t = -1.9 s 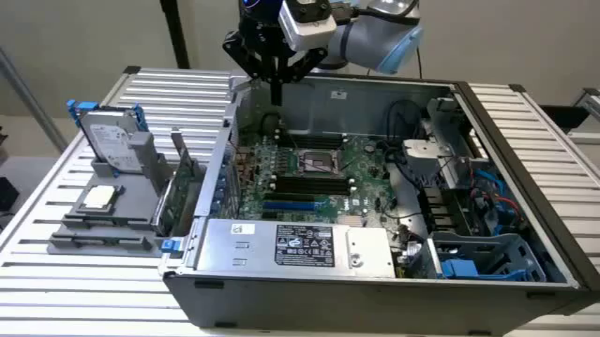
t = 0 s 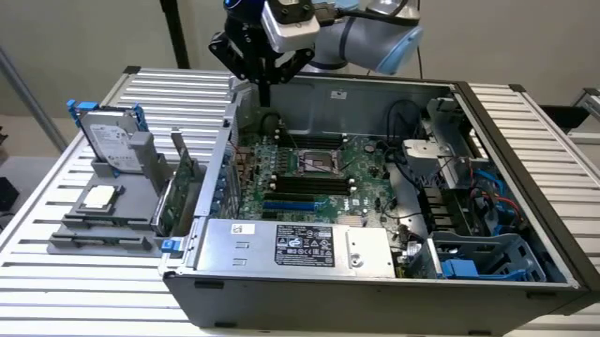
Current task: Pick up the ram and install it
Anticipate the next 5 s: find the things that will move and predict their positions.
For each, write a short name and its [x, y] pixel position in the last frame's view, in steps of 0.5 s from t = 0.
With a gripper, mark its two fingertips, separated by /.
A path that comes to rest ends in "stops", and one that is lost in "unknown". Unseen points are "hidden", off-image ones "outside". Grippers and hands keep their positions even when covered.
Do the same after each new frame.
gripper: [271, 104]/[271, 104] [255, 106]/[255, 106] [239, 108]/[239, 108] [222, 111]/[222, 111] [205, 114]/[205, 114] [189, 118]/[189, 118] [174, 122]/[174, 122] [161, 128]/[161, 128] [149, 133]/[149, 133] [135, 139]/[135, 139] [123, 145]/[123, 145]

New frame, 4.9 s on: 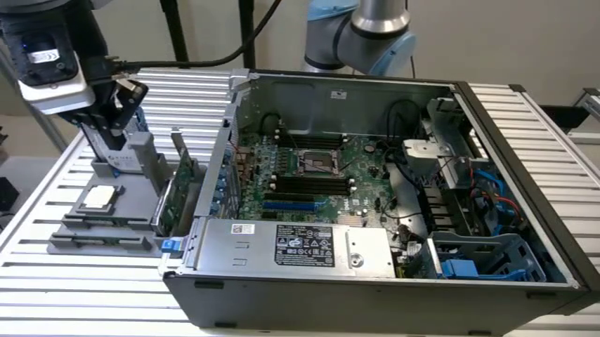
gripper: [125, 144]/[125, 144] [112, 149]/[112, 149] [99, 155]/[99, 155] [84, 159]/[84, 159] [71, 163]/[71, 163] [64, 163]/[64, 163] stops

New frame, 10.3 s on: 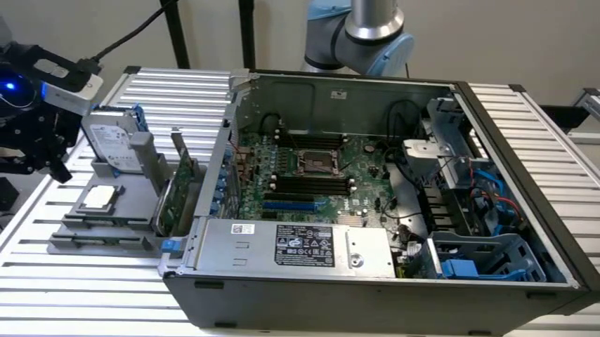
gripper: [65, 177]/[65, 177] [65, 180]/[65, 180] [66, 182]/[66, 182] [67, 185]/[67, 185] [69, 187]/[69, 187] [70, 189]/[70, 189] [72, 192]/[72, 192] [84, 168]/[55, 215] [84, 170]/[55, 217] [86, 175]/[58, 222] [88, 180]/[60, 228]

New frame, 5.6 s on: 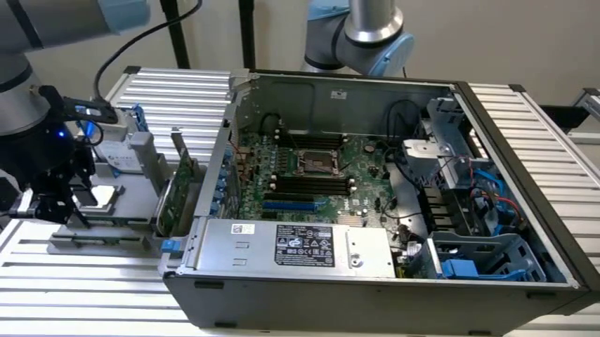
gripper: [93, 187]/[66, 234] [96, 192]/[70, 240] [98, 196]/[73, 244] [100, 200]/[75, 248] [103, 204]/[78, 252] [105, 208]/[80, 256] [107, 212]/[82, 259] [109, 215]/[85, 262] stops

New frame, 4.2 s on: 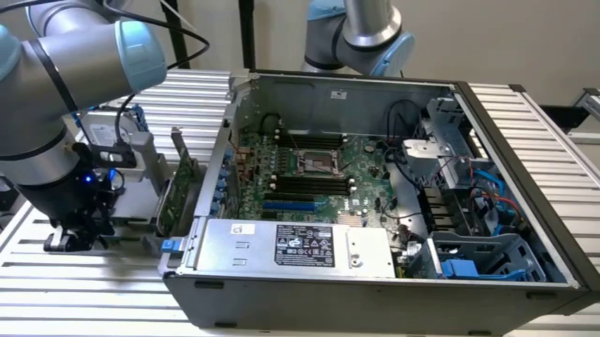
green RAM stick: [98, 240] [98, 240] [98, 240] [98, 240] [98, 240] [98, 239] [98, 239] [95, 236] [92, 233] [88, 228] [83, 223]
gripper: [111, 218]/[87, 265] [111, 218]/[87, 265] [110, 218]/[86, 265] [101, 244]/[101, 244] [101, 244]/[101, 244] [101, 244]/[101, 244] [101, 244]/[101, 244] [101, 242]/[101, 242] [99, 238]/[99, 238] [95, 233]/[95, 233] [91, 227]/[91, 227]

